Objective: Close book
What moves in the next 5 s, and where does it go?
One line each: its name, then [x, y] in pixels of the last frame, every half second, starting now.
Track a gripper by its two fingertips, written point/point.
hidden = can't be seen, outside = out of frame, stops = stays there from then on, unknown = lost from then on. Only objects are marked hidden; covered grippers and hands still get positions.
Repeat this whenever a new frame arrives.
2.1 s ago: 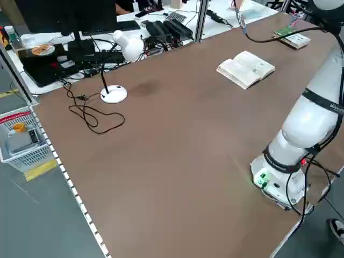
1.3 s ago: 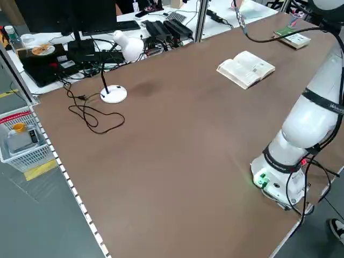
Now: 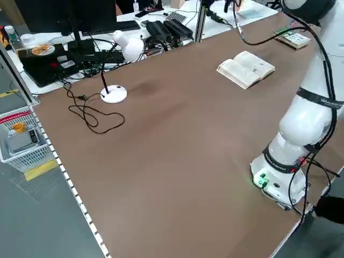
black robot gripper: [207, 13]/[226, 12] [211, 22]/[229, 21] [212, 29]/[229, 27] [212, 34]/[229, 32] [212, 37]/[228, 35] [212, 39]/[228, 38] [213, 41]/[229, 40] [214, 42]/[230, 41] [214, 43]/[230, 42] [215, 44]/[232, 43] [217, 46]/[233, 45]

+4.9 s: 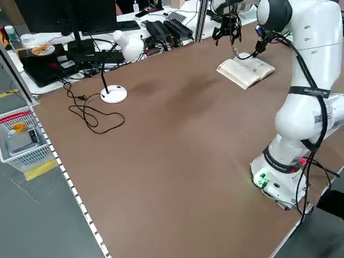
black robot gripper: [217, 46]/[233, 45] [219, 48]/[235, 47] [220, 48]/[236, 48] [220, 48]/[236, 49] [222, 49]/[238, 50] [223, 51]/[238, 52] [223, 52]/[238, 53] [223, 55]/[238, 55] [221, 59]/[236, 59] stops

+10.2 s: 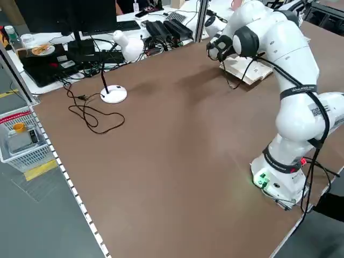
white paperback book: [247, 68] [248, 68] [248, 67] [250, 67] [251, 65] [253, 64] stops
black robot gripper: [226, 61]/[240, 58] [226, 60]/[240, 57] [227, 59]/[241, 56] [228, 58]/[242, 55] [230, 57]/[243, 54] [232, 56]/[245, 53] [231, 55]/[244, 52] [231, 55]/[244, 52] [231, 54]/[244, 51] [233, 53]/[246, 51] [234, 51]/[247, 49]

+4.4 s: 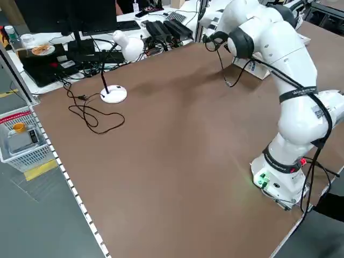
black robot gripper: [233, 54]/[246, 51] [234, 52]/[247, 49] [234, 50]/[248, 47] [232, 45]/[246, 43] [229, 38]/[244, 36] [221, 31]/[236, 27] [211, 24]/[226, 19] [203, 20]/[220, 16] [196, 16]/[213, 13] [194, 14]/[212, 11] [195, 12]/[212, 9]

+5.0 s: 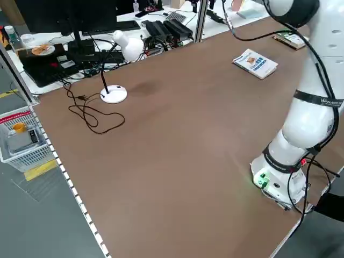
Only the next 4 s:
black robot gripper: [195, 12]/[212, 9] [198, 14]/[216, 12] [202, 16]/[220, 14] [204, 18]/[221, 16] [205, 20]/[222, 19] [201, 19]/[219, 17] [197, 17]/[215, 15] stops

